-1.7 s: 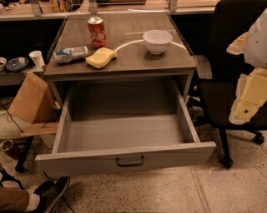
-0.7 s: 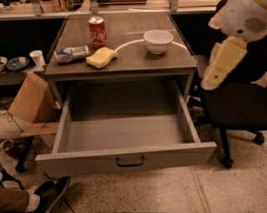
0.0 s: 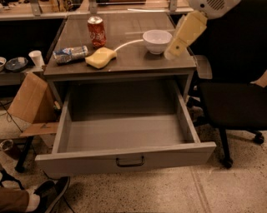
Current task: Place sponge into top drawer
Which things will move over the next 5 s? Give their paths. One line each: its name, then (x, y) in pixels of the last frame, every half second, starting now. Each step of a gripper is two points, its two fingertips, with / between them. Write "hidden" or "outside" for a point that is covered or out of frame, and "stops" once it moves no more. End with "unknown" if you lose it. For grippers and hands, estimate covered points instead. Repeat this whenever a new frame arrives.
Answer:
robot gripper with yellow fingers: (168, 57)/(181, 2) (142, 39)/(157, 1) (118, 31)/(132, 1) (102, 30)/(116, 2) (100, 37)/(111, 10) (97, 46)/(106, 21) (92, 54)/(102, 30) (90, 62)/(99, 41) (90, 66)/(98, 46) (89, 67)/(97, 48) (89, 69)/(96, 49)

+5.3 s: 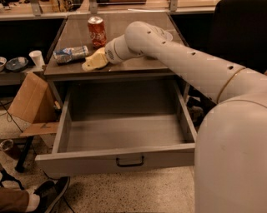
yellow sponge: (101, 58) (97, 58) (92, 59) (96, 59) (106, 57) (119, 52) (129, 53) (139, 76) (148, 99) (154, 116) (153, 126)
robot gripper with yellow fingers: (84, 69)/(91, 50) (82, 69)/(88, 54) (87, 68)/(90, 57) (91, 67)/(93, 57) (101, 64)/(103, 55) (114, 59)/(116, 50) (128, 58)/(128, 49) (139, 80)/(138, 72) (149, 102)/(149, 94) (155, 118)/(154, 111) (154, 129)/(153, 121)

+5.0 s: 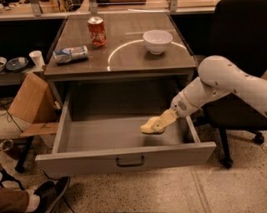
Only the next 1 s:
yellow sponge: (153, 126) (154, 123) (156, 119)

